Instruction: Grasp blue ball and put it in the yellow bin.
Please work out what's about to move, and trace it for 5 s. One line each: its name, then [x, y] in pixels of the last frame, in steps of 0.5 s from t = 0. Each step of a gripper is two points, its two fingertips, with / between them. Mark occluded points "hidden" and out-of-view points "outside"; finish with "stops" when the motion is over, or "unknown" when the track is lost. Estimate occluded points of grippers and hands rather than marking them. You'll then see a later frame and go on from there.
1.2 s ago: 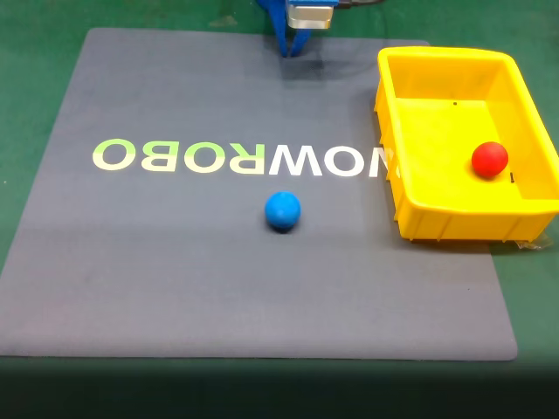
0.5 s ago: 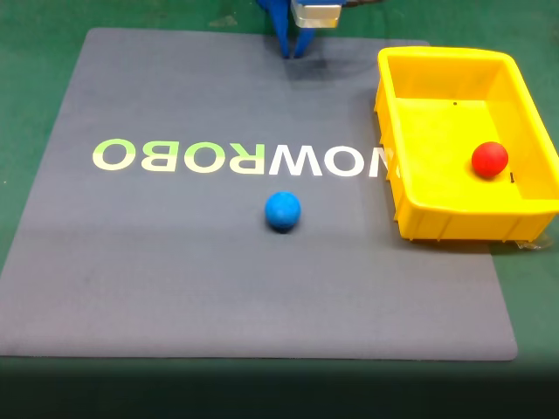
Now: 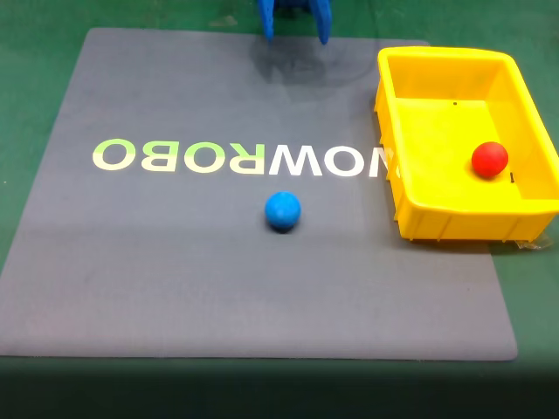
blue ball: [283, 210] [283, 210] [283, 210] [283, 210] [283, 210] [280, 211] [277, 204] [308, 157] [430, 70] [507, 42] [487, 77]
blue gripper: [270, 38]/[324, 43] [249, 73]/[314, 74] [234, 127]/[303, 126] [230, 180]/[300, 177] [242, 210]/[310, 206] [254, 222]/[305, 219] [261, 220]/[291, 220] [290, 174]/[326, 175] [414, 91]/[450, 87] [493, 65]/[523, 58] [488, 68]/[527, 56]

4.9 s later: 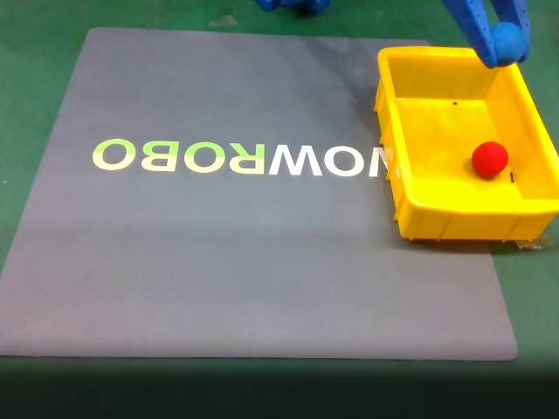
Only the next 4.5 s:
blue ball: [505, 44] [439, 168] [423, 170] stops
blue gripper: [491, 66]/[522, 60] [481, 72]/[541, 45] [442, 50]/[496, 31] [332, 22]/[347, 21] [289, 49]/[297, 48] [285, 56]/[293, 56] stops

